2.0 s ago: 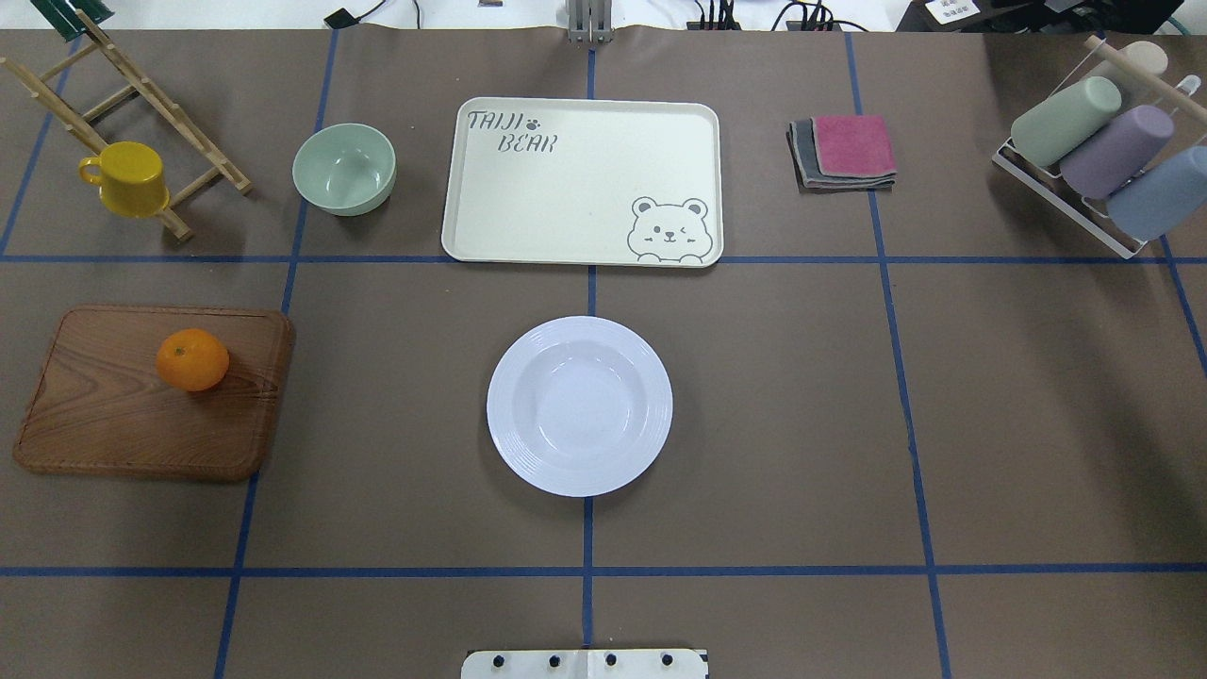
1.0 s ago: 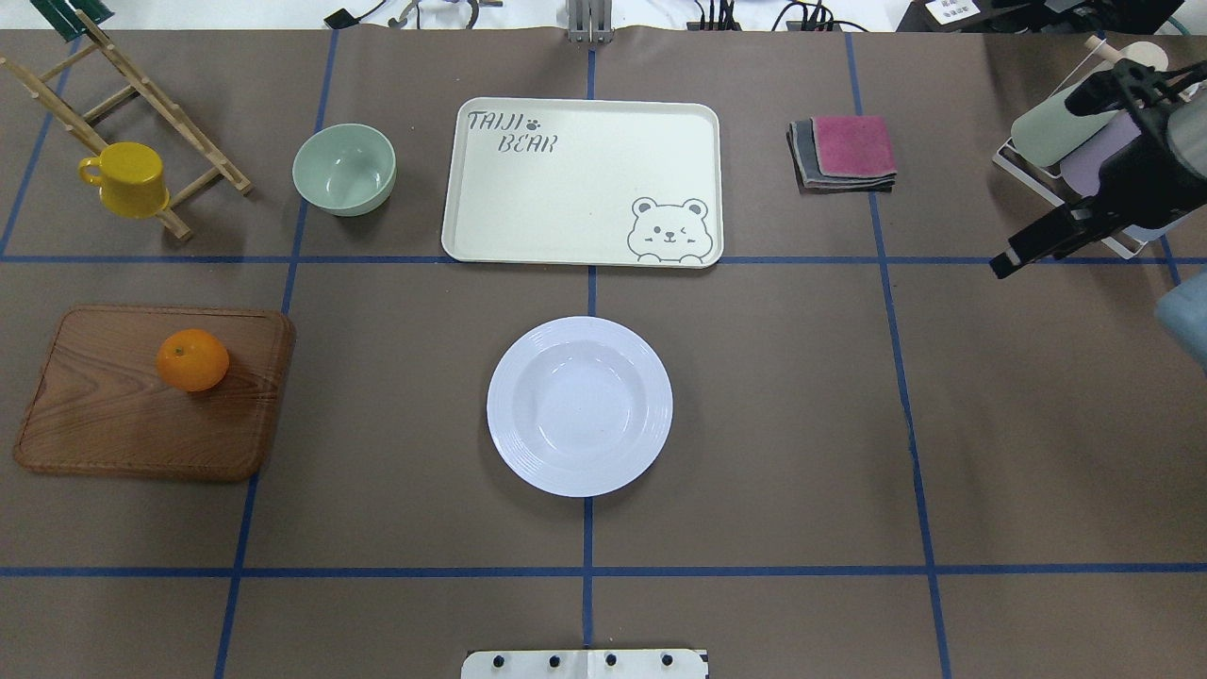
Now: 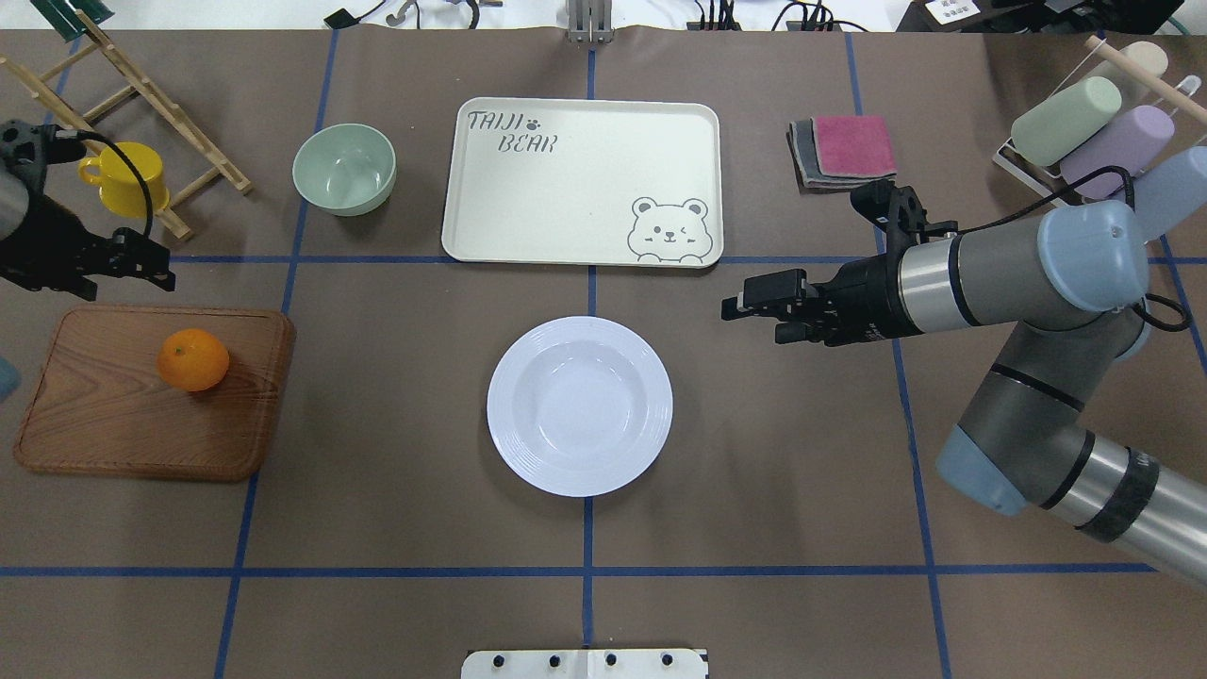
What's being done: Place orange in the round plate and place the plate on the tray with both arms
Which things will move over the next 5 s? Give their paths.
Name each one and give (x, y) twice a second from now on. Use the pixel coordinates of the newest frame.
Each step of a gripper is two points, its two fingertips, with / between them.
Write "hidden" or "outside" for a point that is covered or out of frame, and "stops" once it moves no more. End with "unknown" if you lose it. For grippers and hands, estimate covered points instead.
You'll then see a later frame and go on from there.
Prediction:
orange: (192, 360) (192, 360) (192, 360) (192, 360) (198, 360) (235, 344) (351, 342) (460, 357) (520, 377) (567, 405) (582, 412)
robot's left gripper: (88, 291)/(163, 284) (153, 321)/(226, 312) (152, 339)/(224, 331) (143, 352)/(215, 344) (164, 367)/(233, 359) (197, 358)/(254, 352) (326, 336)/(384, 323) (445, 372)/(502, 357) (499, 389)/(555, 375) (506, 392)/(569, 378) (499, 364)/(570, 346)
robot's right gripper: (723, 311)/(773, 334) (702, 308)/(751, 341) (683, 322)/(731, 356) (669, 339)/(717, 371) (663, 343)/(712, 375) (662, 344)/(709, 375) (664, 356)/(706, 384) (646, 368)/(688, 395) (646, 373)/(688, 399) (639, 378)/(682, 404) (622, 381)/(664, 406)

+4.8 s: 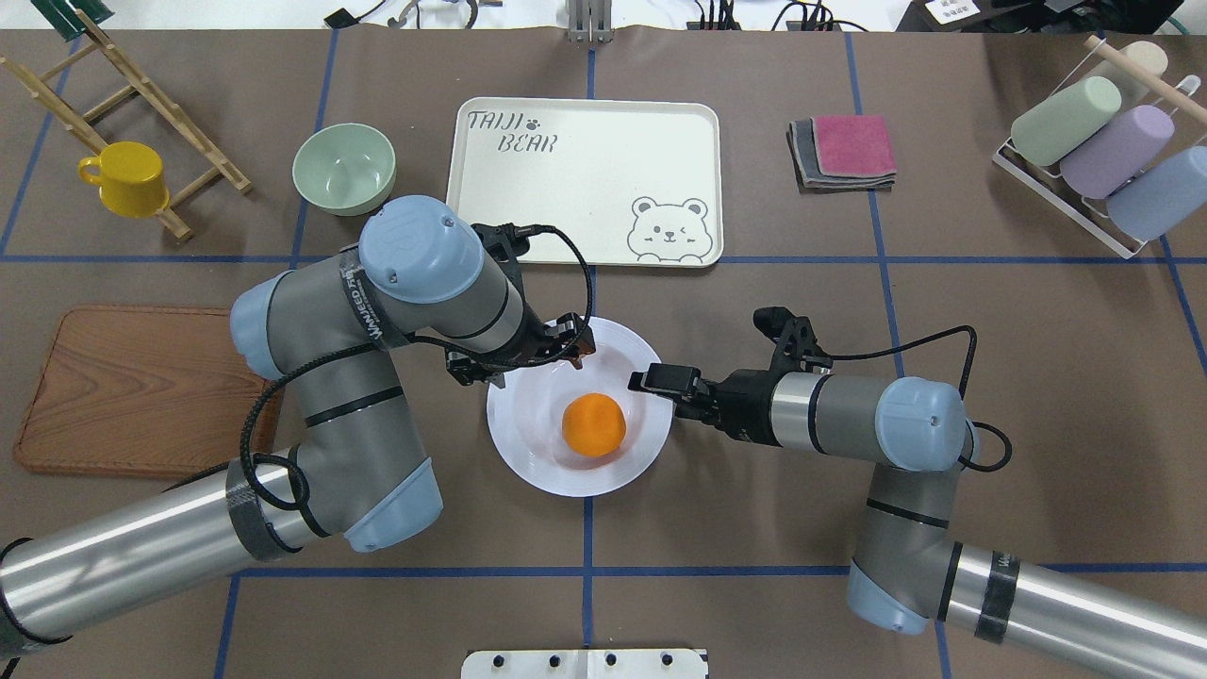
orange: (594, 424) (562, 393) (530, 362) (511, 364) (499, 335) (503, 241) (510, 151) (561, 125) (576, 132) (580, 149) (586, 168)
white round plate: (579, 405) (567, 400) (554, 394) (542, 387) (533, 354) (530, 266) (530, 181) (572, 153) (583, 156) (583, 170) (583, 183)
robot's left gripper: (503, 379)/(573, 362) (485, 351)/(557, 332) (475, 347)/(547, 328) (452, 335)/(524, 317) (384, 305)/(461, 290) (314, 272)/(394, 267) (246, 243)/(324, 250) (223, 227)/(301, 238) stops
robot's right gripper: (630, 382)/(673, 407) (614, 375)/(653, 399) (611, 363)/(632, 379) (607, 363)/(609, 365) (597, 348)/(599, 350) (593, 270)/(594, 272) (606, 189)/(607, 192) (633, 172)/(633, 175) (635, 177)/(635, 180) (633, 187)/(638, 199) (627, 200)/(667, 246)

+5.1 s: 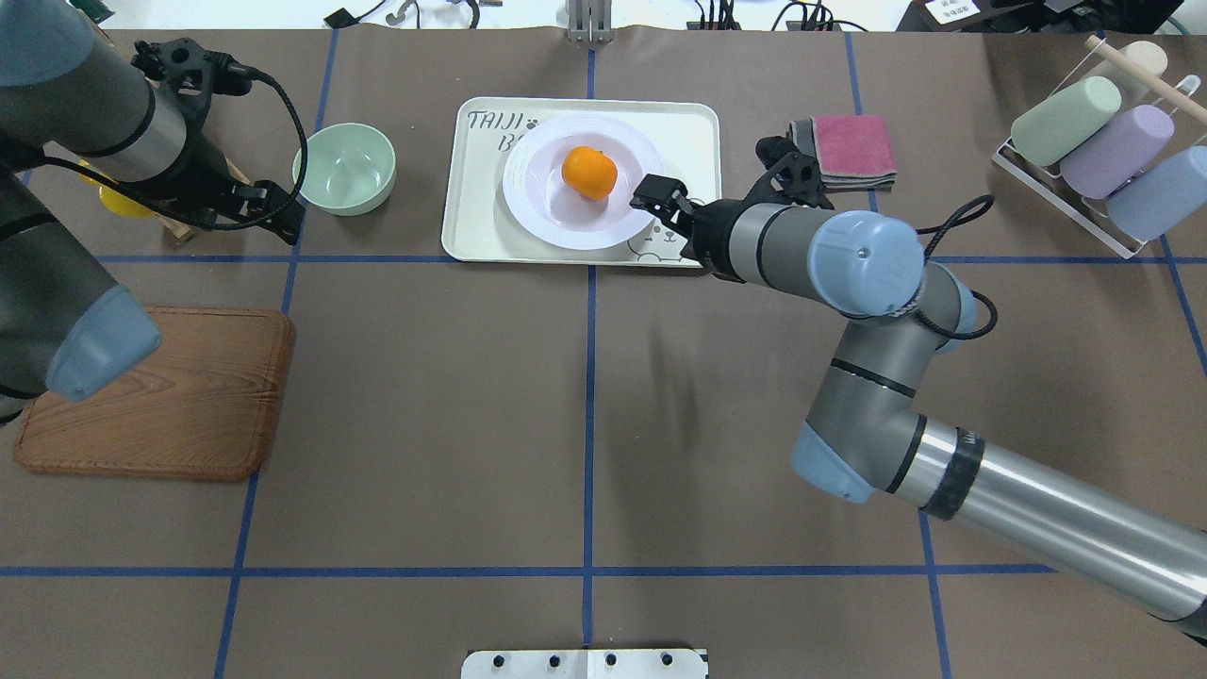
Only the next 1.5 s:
orange: (588, 174) (577, 185) (570, 192) (570, 192)
robot's left gripper: (212, 223)/(289, 237) (113, 202)/(191, 225) outside/(57, 224) outside
robot's right gripper: (636, 201)/(681, 246) (705, 203)/(764, 229) (839, 189)/(901, 194) (969, 185)/(1035, 173)

